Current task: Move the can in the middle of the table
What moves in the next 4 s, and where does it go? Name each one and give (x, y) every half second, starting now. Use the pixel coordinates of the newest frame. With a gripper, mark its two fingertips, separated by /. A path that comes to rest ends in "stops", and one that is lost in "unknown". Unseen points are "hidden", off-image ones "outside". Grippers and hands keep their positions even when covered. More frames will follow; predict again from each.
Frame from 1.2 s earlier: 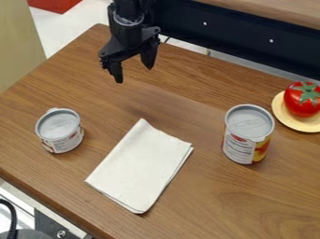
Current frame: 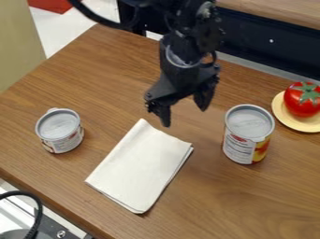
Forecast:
tall can with yellow and white label: (248, 134) (248, 134) (248, 134) (248, 134) (226, 123) (199, 110) (178, 101) (170, 98) (170, 98)
black robot gripper: (166, 126)/(203, 110) (214, 154)/(253, 138) (252, 172)/(291, 155) (260, 166)/(291, 147) (237, 148)/(263, 128) (210, 132)/(232, 111) (190, 123)/(210, 102) (186, 113)/(206, 92) (192, 103)/(214, 81)

